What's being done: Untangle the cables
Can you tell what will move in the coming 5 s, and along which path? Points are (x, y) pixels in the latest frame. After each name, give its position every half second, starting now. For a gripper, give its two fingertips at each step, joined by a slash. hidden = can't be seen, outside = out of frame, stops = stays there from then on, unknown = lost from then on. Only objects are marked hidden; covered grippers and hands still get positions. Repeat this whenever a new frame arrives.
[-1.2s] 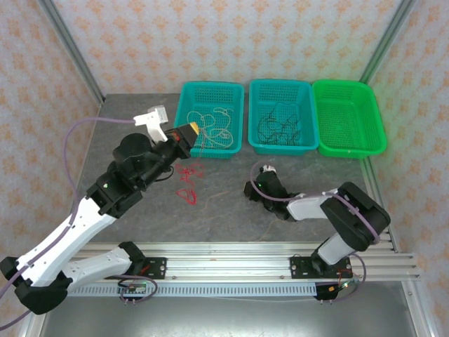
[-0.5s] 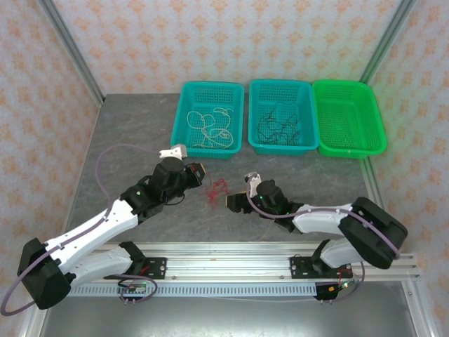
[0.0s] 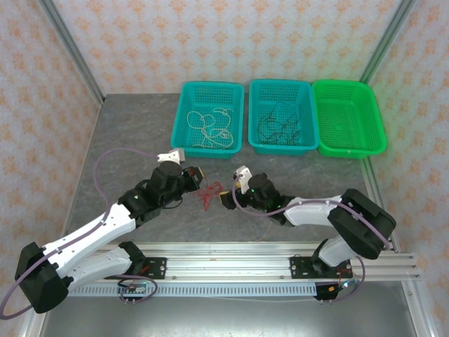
red cable: (208, 192) (202, 199) (200, 199) (212, 183) (225, 186) (210, 190) (157, 207) (165, 212) (183, 188) (199, 173) (229, 165)
red cable: (209, 195) (204, 200) (203, 201) (237, 185) (280, 182) (291, 176) (307, 177) (263, 188) hidden (257, 189) (257, 189)
robot's left gripper: (200, 171)/(200, 171) (191, 179)/(191, 179) (182, 181)/(182, 181) (154, 184)/(154, 184) (149, 189)/(149, 189) (147, 194)/(147, 194) (124, 197)/(124, 197) (145, 180)/(145, 180) (174, 153)/(174, 153) (192, 146)/(192, 146) (181, 146)/(184, 145)
robot's right gripper: (222, 194)/(236, 184) (215, 200)/(224, 182) (215, 194)/(215, 194) (262, 180)/(262, 180) (303, 182)/(303, 182) (295, 183)/(295, 183) (319, 190)/(319, 190) (271, 188)/(272, 189) (240, 174)/(257, 171) (194, 189)/(210, 177) (212, 172)/(212, 172)

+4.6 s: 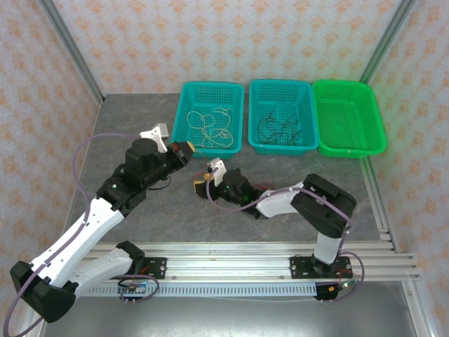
red cable: (202, 171) (235, 164) (338, 112) (333, 127) (332, 130) stops
red cable: (257, 189) (257, 189) (257, 189) (257, 189) (257, 189) (257, 189) (257, 189) (268, 180) (295, 158) (322, 136) (326, 131)
robot's left gripper: (192, 145)/(192, 145) (180, 150)/(191, 146) (197, 158)/(210, 161) (195, 163)/(208, 166) (197, 164)/(210, 167) (201, 168)/(216, 170) (201, 168)/(216, 170) (200, 168)/(215, 170) (201, 168)/(217, 170) (193, 168)/(210, 168) (156, 164)/(181, 162)
robot's right gripper: (196, 183)/(205, 176) (225, 155)/(225, 155) (343, 103)/(343, 103) (352, 108)/(353, 111) (339, 122)/(349, 137) (273, 168)/(287, 176) (253, 184)/(264, 184) (266, 185)/(266, 185) (313, 143)/(313, 143) (343, 122)/(345, 126) (325, 143)/(335, 157)

